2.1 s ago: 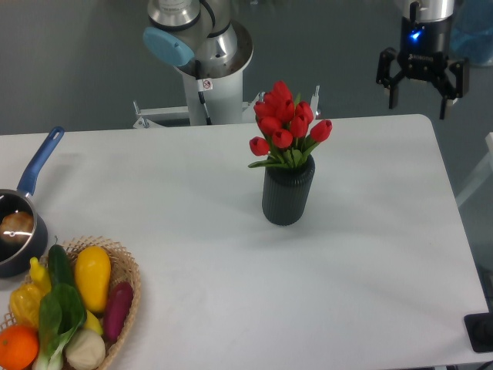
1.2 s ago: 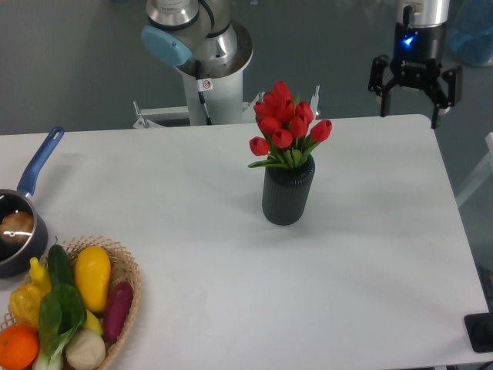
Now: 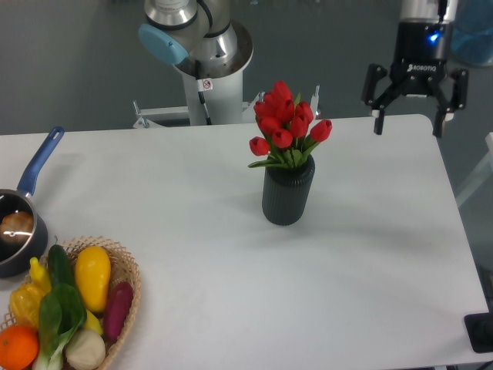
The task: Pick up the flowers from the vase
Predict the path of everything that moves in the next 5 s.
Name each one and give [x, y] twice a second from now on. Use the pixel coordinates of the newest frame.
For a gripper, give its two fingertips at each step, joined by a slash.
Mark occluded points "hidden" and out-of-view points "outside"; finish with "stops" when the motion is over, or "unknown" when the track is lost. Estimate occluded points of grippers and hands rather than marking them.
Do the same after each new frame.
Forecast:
gripper: [432, 138]/[378, 135] [420, 123]/[364, 135] [361, 117]/[312, 130] [356, 133]/[309, 149] [361, 148]/[321, 170] [396, 149]/[357, 165] [406, 156]/[359, 154] [424, 161]/[374, 146] [408, 183]/[361, 161] [391, 187]/[349, 163] [388, 170]/[349, 147]

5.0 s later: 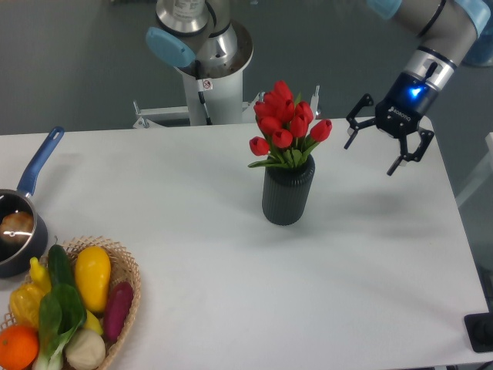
gripper: [388, 170]/[349, 147] [389, 177]/[348, 153] [369, 190]/[331, 162] [368, 171]/[334, 143] [343, 172]/[315, 140] [324, 174]/[300, 140] [318, 171]/[297, 136] [308, 172]/[289, 137] [304, 171]/[288, 142] [302, 172]/[287, 145] [300, 170]/[286, 143]

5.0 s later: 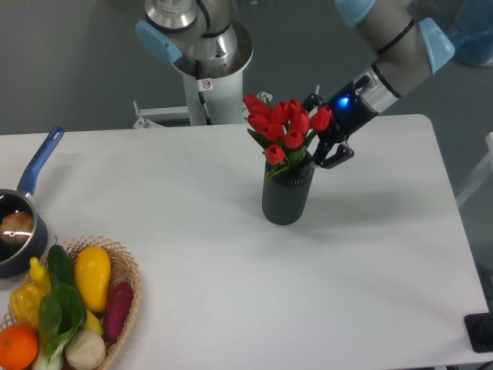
red tulip bouquet: [287, 140] [287, 138] [287, 138] [289, 136] [293, 131] [297, 120] [301, 107] [304, 94] [311, 82] [333, 70] [355, 59]
gripper: [300, 170]/[286, 143] [297, 163]/[287, 145] [295, 157]/[288, 145] [296, 157]/[289, 144] [300, 151]/[292, 139] [304, 143]/[294, 130] [308, 133]/[297, 120] [308, 124]/[296, 112] [316, 106]/[303, 94] [335, 93]/[318, 82] [360, 82]/[342, 72]

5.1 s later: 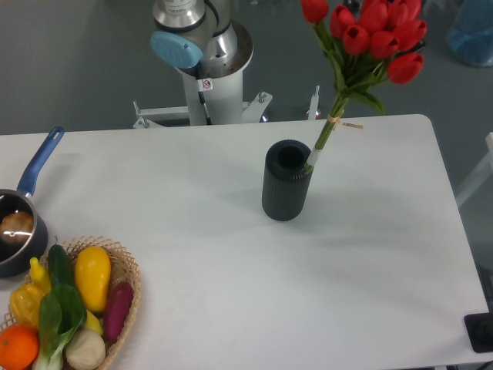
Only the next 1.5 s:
red tulip bouquet: [360, 57] [381, 71] [382, 82] [380, 92]
gripper: [363, 81]/[344, 71] [383, 93]/[364, 83] [390, 102]/[371, 91] [380, 115]/[361, 104]

